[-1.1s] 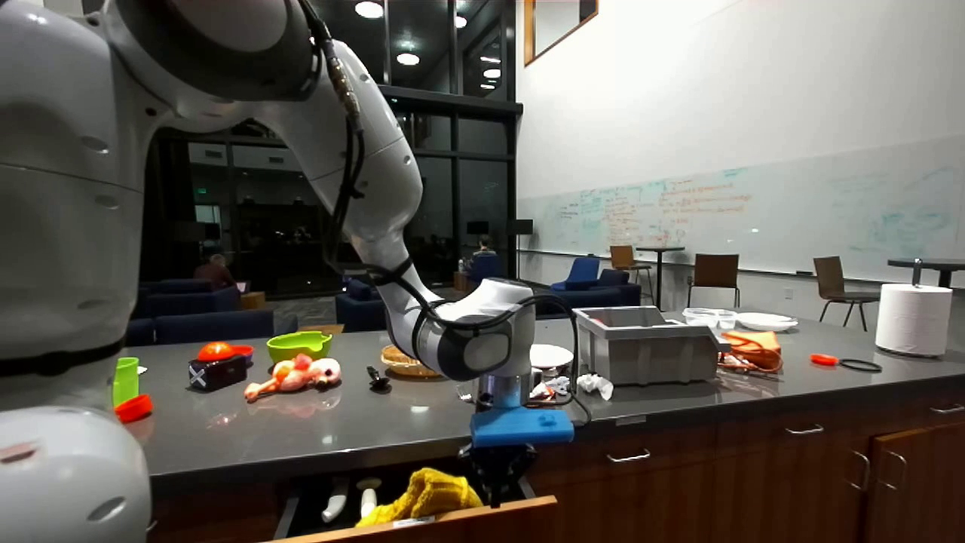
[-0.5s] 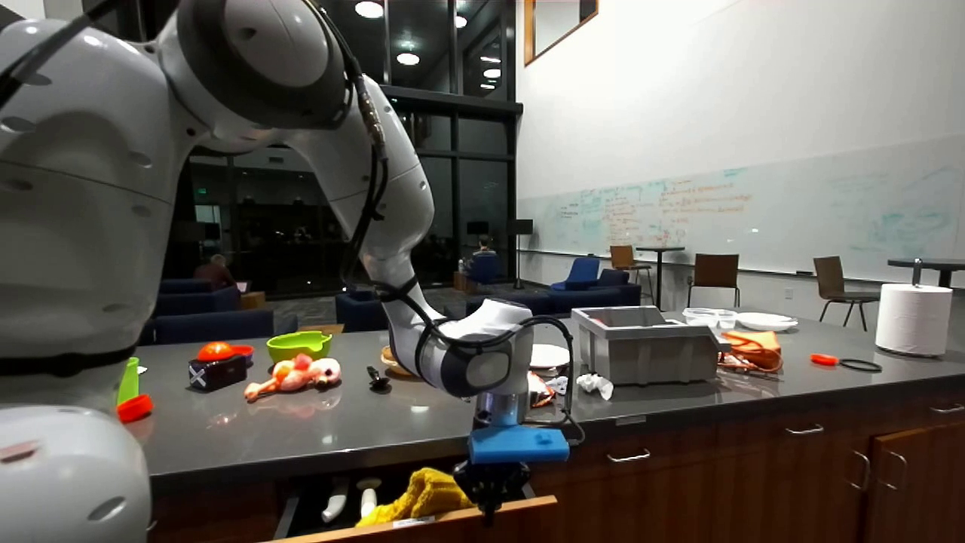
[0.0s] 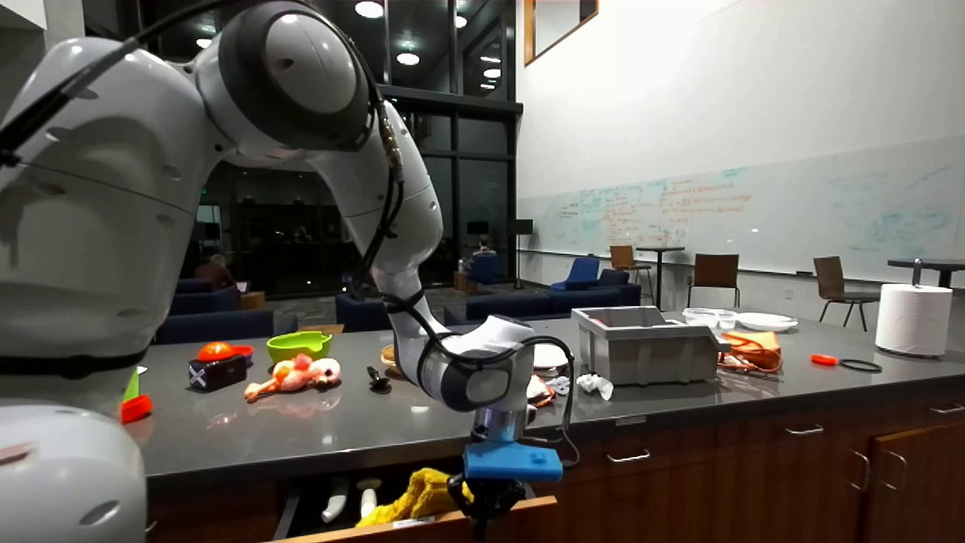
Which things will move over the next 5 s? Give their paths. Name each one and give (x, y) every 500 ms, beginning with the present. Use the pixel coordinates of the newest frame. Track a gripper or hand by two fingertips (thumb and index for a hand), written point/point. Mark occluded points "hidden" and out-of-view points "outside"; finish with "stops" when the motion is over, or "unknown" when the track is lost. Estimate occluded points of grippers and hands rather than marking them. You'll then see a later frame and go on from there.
wooden drawer with metal handle: (410, 534) (407, 527) (403, 520) (401, 516) (401, 516) (401, 516) (401, 516) (401, 516) (401, 514) (401, 509) (400, 502)
yellow cloth: (421, 499) (418, 491) (415, 482) (417, 477) (418, 477) (418, 477) (418, 477) (418, 477) (418, 476) (418, 473) (421, 469)
gripper: (480, 537)/(480, 537) (470, 524)/(469, 524) (463, 503)/(463, 503) (441, 462)/(440, 462) (445, 457)/(445, 457) (487, 454)/(487, 454) (482, 494)/(482, 494) (474, 511)/(473, 512) (461, 502)/(460, 502) (456, 501)/(456, 502) (449, 491)/(449, 491)

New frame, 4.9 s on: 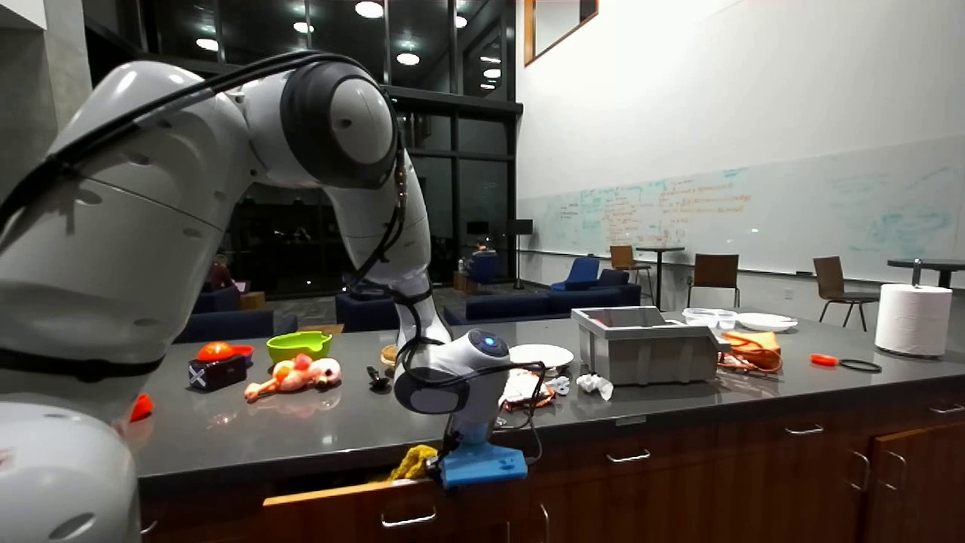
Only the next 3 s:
human hand: outside outside outside outside (941, 333)/(945, 335) (907, 322)/(912, 322) (853, 300)/(859, 309)
gripper: (451, 493)/(450, 494) (441, 477)/(440, 477) (440, 477)/(440, 477) (442, 467)/(441, 467) (444, 451)/(444, 451) (434, 417)/(434, 418) (385, 366)/(372, 370)

